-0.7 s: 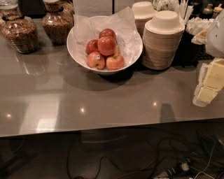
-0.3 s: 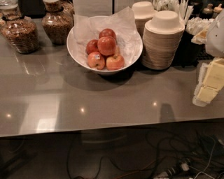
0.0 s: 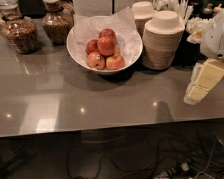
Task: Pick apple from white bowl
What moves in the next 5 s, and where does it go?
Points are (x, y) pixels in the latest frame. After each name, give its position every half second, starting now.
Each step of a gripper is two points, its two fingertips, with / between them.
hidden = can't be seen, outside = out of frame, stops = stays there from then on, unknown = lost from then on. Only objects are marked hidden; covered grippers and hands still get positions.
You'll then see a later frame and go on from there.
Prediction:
robot gripper with yellow fingers: (189, 102)/(188, 40) (160, 88)/(173, 31) (143, 77)/(160, 25) (130, 66)/(148, 20) (118, 55)/(137, 15) (111, 55)/(132, 16) (103, 55)/(125, 19) (100, 58)/(121, 24) (100, 60)/(120, 29) (99, 60)/(116, 33) (97, 57)/(111, 33)

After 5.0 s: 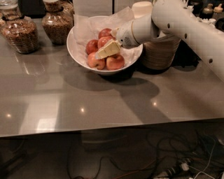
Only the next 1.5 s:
red apple: (107, 46) (107, 46) (109, 44) (113, 37)
robot gripper with yellow fingers: (97, 57)/(111, 33) (98, 53)/(108, 35) (99, 51)/(109, 36) (104, 44)/(115, 28)

